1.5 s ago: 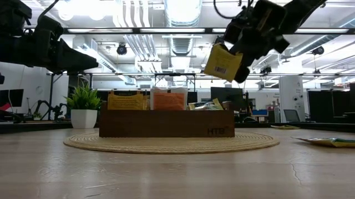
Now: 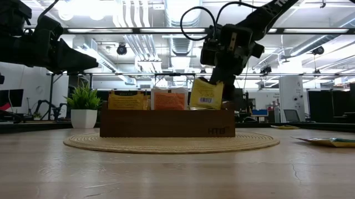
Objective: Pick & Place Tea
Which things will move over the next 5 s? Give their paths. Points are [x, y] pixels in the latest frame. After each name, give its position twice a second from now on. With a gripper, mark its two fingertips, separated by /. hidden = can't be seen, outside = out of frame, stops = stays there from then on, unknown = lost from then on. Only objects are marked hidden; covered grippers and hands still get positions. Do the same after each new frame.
yellow lemon tea packet: [206, 96] [210, 101] [213, 107] [214, 109] [215, 109] [217, 108] stops
wooden tea box: [168, 122] [170, 122] [173, 122] [174, 122] [175, 122] [175, 122] [176, 122] [180, 122] stops
robot's right gripper: [210, 83]/[210, 83] [217, 97]/[217, 97] [218, 98]/[218, 98] [220, 103]/[220, 103] [217, 89]/[216, 92] [211, 77]/[208, 84] [226, 96]/[225, 101] [232, 93]/[230, 97] [239, 77]/[237, 82] [288, 92]/[284, 95] [334, 101]/[325, 103]

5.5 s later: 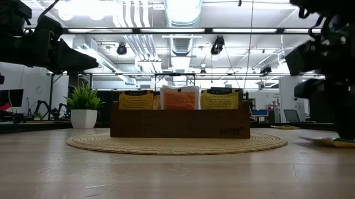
yellow lemon tea packet: [334, 142] [325, 140] [286, 113] [229, 94] [226, 99] [225, 104] [224, 103] [224, 105] [225, 107] [223, 107] [222, 105]
robot's right gripper: outside/[349, 144] [354, 161]/[341, 157] [306, 124]/[306, 124] [237, 98]/[237, 98] [222, 103]/[222, 103] [227, 109]/[227, 109] [230, 114]/[229, 105] [229, 92]/[228, 83] [231, 109]/[230, 99] [230, 114]/[229, 104] [223, 81]/[223, 72]

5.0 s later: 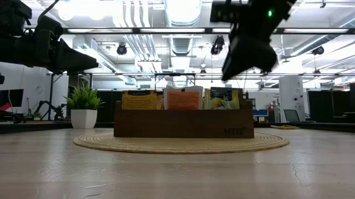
yellow lemon tea packet: hidden hidden hidden hidden hidden hidden hidden hidden hidden [330, 105] [269, 87]
robot's right gripper: [223, 81]/[223, 72] [219, 84]/[221, 73] [223, 89]/[223, 77] [217, 96]/[218, 85] [214, 77]/[217, 66] [219, 90]/[220, 79] [244, 60]/[242, 59] outside outside outside [245, 62]/[245, 62]

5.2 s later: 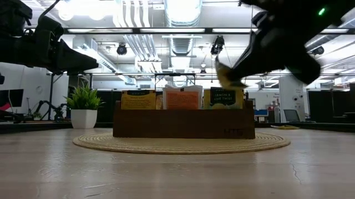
yellow lemon tea packet: [229, 76] [223, 90] [219, 106] [221, 108] [223, 109] [225, 110] [227, 107] [229, 104] stops
robot's right gripper: [231, 77]/[231, 77] [220, 88]/[221, 88] [216, 109]/[216, 109] [221, 112]/[221, 112] [224, 104]/[225, 93] [221, 95]/[223, 84] [222, 111]/[223, 99] [221, 69]/[225, 61] [256, 70]/[264, 68] [274, 88]/[283, 84] [276, 104]/[285, 100]

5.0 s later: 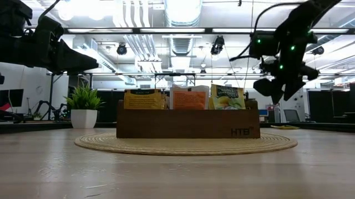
yellow lemon tea packet: [285, 127] [285, 127] [285, 127] [285, 127] [282, 127] [268, 125] stops
robot's right gripper: [276, 104]/[285, 100] [280, 108]/[288, 104] [278, 111]/[288, 108] [278, 125]/[288, 123] [280, 130]/[287, 128] [283, 131]/[283, 131] [265, 115]/[265, 115] [262, 112]/[264, 111] [263, 110]/[267, 108] [260, 111]/[271, 107] [252, 108]/[265, 107]

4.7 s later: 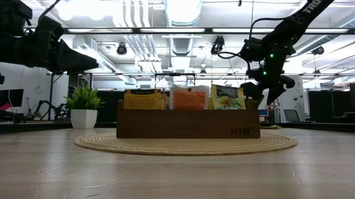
yellow lemon tea packet: [268, 127] [268, 127] [266, 127] [256, 128] [255, 128] [254, 128] [255, 128] [257, 128] [258, 127] [256, 109] [254, 91]
robot's right gripper: [256, 108]/[268, 105] [256, 113]/[270, 113] [260, 133]/[274, 130] [249, 128]/[262, 128] [247, 129]/[258, 129] [246, 126]/[252, 126] [249, 123]/[255, 120] [258, 130]/[266, 128] [263, 132]/[267, 131] [259, 124]/[260, 124] [257, 93]/[258, 93]

